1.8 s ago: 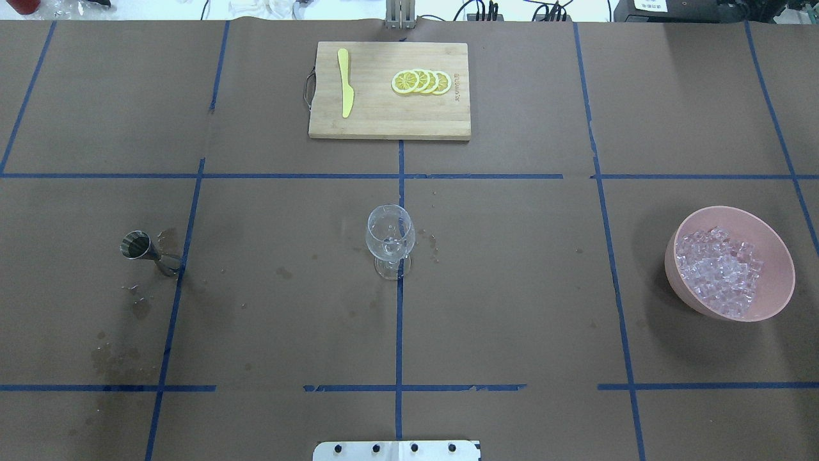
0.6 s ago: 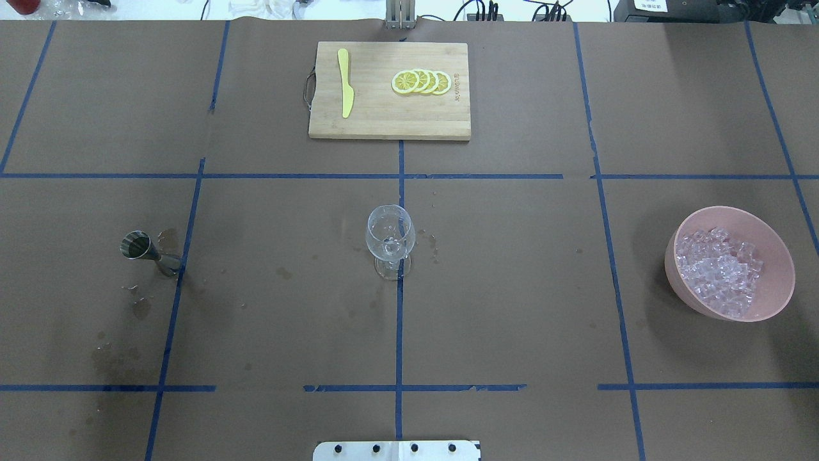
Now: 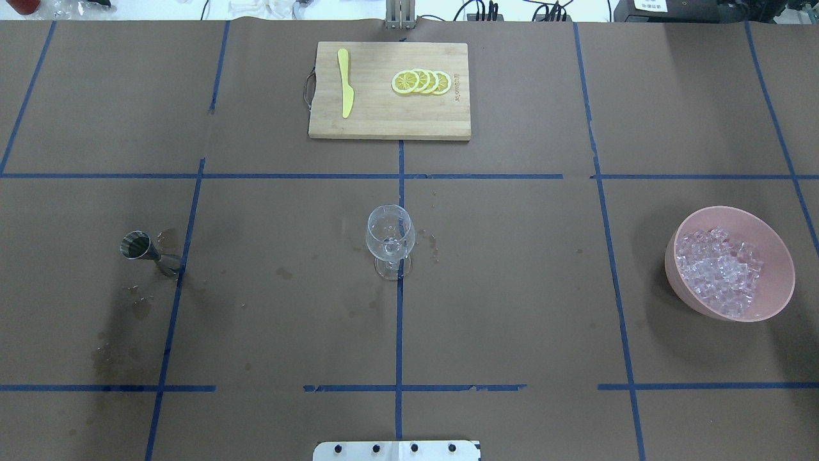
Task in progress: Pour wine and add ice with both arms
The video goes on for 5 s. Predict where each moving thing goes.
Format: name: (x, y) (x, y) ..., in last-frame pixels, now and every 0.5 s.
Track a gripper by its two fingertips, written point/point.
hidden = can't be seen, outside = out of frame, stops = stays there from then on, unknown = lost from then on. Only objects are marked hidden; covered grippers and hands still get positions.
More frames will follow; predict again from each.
robot's left gripper: outside outside (60, 115)/(104, 131) (100, 168)/(149, 178) (113, 205)/(163, 213) (118, 226)/(167, 233) (122, 240)/(169, 247) (143, 245)/(163, 248) (146, 248)/(164, 250) (147, 249)/(164, 252) (152, 253)/(167, 255)

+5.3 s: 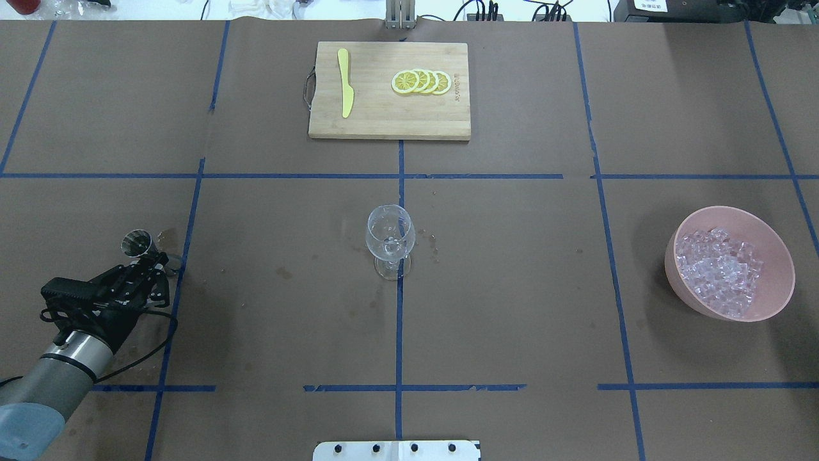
steel jigger: (152, 252) (155, 248) (164, 236) (192, 212) (247, 196) (327, 181) (347, 182) (348, 184) (349, 190) (345, 188) (343, 185)
robot's left gripper: (156, 253)/(166, 254) (159, 248)/(170, 251) (168, 233)/(179, 237) (205, 204)/(216, 211) (261, 187)/(272, 195) (324, 178)/(334, 187) (334, 176)/(343, 185) (339, 173)/(346, 183) (343, 181)/(348, 191) (338, 176)/(341, 185) (339, 173)/(339, 182)

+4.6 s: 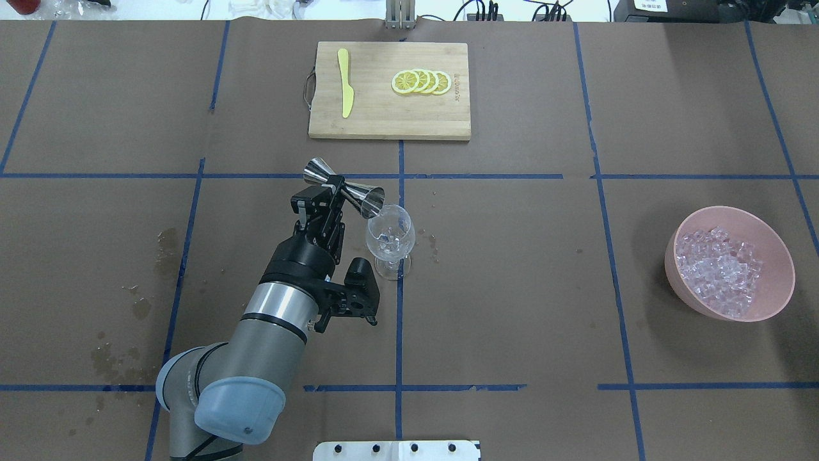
steel jigger: (344, 187) (344, 184) (349, 179) (334, 186) (320, 193) (283, 198) (201, 184) (131, 199) (121, 211) (138, 237) (144, 245)
robot's left gripper: (338, 175)/(340, 184) (341, 172)/(341, 181) (346, 166)/(345, 175) (337, 156)/(338, 166) (317, 172)/(324, 182) (279, 190)/(290, 198) (207, 187)/(218, 193) (138, 201)/(149, 204) (125, 210)/(135, 213) (143, 236)/(152, 239) (149, 246)/(159, 249)

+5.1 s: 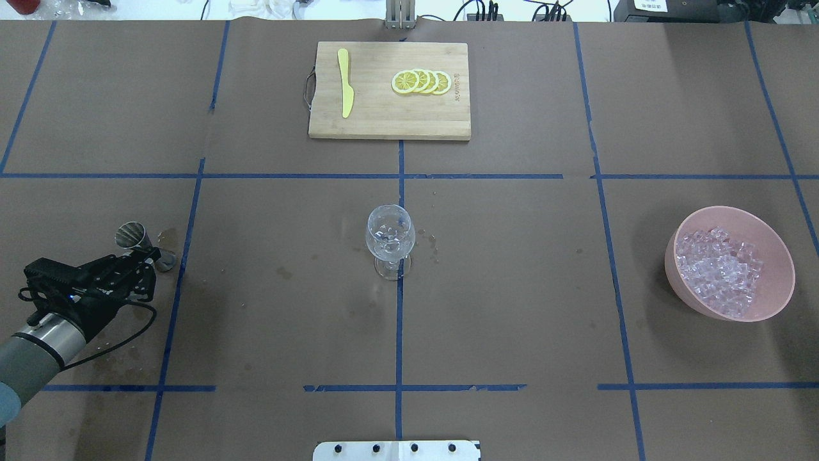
robot's left gripper: (150, 247)/(160, 250) (152, 251)/(163, 255) (126, 240)/(165, 250) (105, 219)/(153, 228) (90, 185)/(140, 198) (10, 102)/(62, 131) outside outside outside outside outside
robot's right gripper: outside outside outside outside outside outside outside outside outside (769, 214)/outside (733, 251)/(774, 246)

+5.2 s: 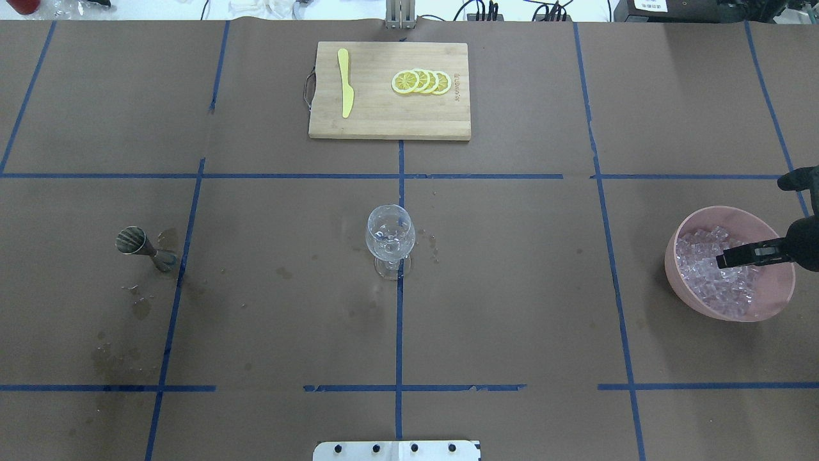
clear ice cube: (713, 269) (713, 269) (712, 269) (693, 263) (603, 240) (514, 216) (458, 201) hidden hidden (389, 239) (389, 239)
robot's right gripper: (725, 257)/(764, 252) (720, 263)/(755, 258) (720, 266)/(740, 262) (710, 257)/(722, 253) (651, 215)/(665, 211) (532, 193)/(549, 192) (417, 204)/(435, 204) (375, 219)/(393, 220) (372, 218)/(403, 220) (364, 213)/(426, 215) (450, 182)/(510, 179)

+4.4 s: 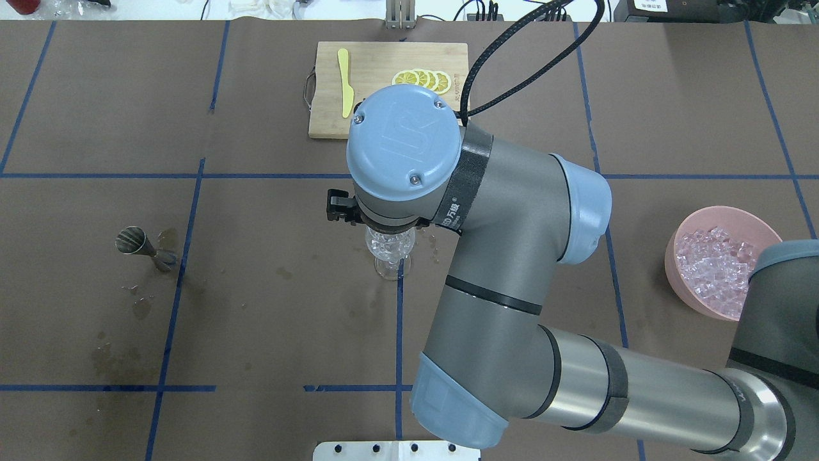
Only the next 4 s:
robot's right gripper: (360, 216)/(419, 218) (417, 193)/(477, 192) (565, 157)/(623, 146) (733, 160)/(786, 144) outside outside outside stops

